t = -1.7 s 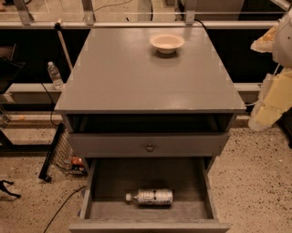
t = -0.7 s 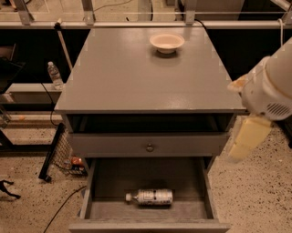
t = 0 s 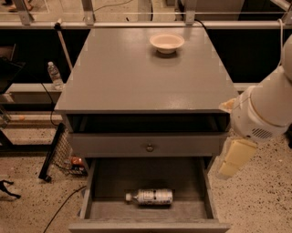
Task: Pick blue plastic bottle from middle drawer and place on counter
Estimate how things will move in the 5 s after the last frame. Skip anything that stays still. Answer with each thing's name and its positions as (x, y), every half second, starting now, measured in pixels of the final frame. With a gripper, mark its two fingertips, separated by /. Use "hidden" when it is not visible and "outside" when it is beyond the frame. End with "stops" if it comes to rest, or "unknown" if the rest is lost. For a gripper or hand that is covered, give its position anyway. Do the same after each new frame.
gripper with yellow fingers: (221, 177)/(219, 107) (203, 191)/(201, 126) (187, 202)/(188, 143) (175, 208)/(179, 154) (171, 208)/(176, 157) (167, 208)/(172, 159) (165, 209)/(168, 162) (163, 210)/(165, 165) (159, 211)/(161, 167) (158, 212)/(159, 169) (158, 213)/(158, 171)

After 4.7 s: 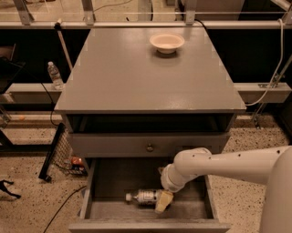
plastic bottle with blue label: (150, 197) (150, 197) (150, 197) (150, 197) (150, 197) (150, 197) (149, 192) (148, 185) (147, 184) (149, 185) (152, 182)
gripper with yellow fingers: (158, 212)/(159, 169) (158, 213)/(158, 171) (158, 214)/(158, 173) (157, 215)/(157, 178) (155, 207)/(155, 188) (155, 207)/(155, 188) (154, 201)/(154, 182) (154, 194)/(153, 175) (153, 193)/(152, 173) (155, 195)/(154, 174) (160, 193)/(158, 171)

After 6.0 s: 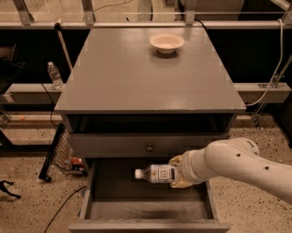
plastic bottle with blue label: (162, 174) (166, 160) (170, 146) (169, 140) (169, 134) (170, 126) (169, 113) (166, 99) (163, 90) (160, 85) (160, 84)
gripper with yellow fingers: (172, 185)/(170, 162) (176, 171)/(173, 148) (180, 157)/(177, 133) (180, 151)/(176, 127) (181, 145)/(175, 120) (183, 137)/(177, 110) (182, 123)/(176, 96) (181, 108)/(172, 82) (177, 98)/(167, 74) (174, 92)/(163, 71) (173, 91)/(161, 70)

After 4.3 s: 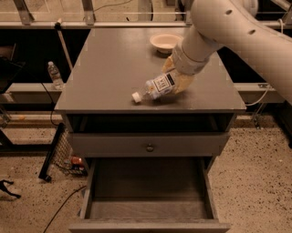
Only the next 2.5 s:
gripper with yellow fingers: (174, 93)/(163, 71) (173, 92)/(162, 70) (172, 91)/(161, 69) (180, 97)/(156, 64) (188, 97)/(156, 55) (191, 94)/(160, 52)

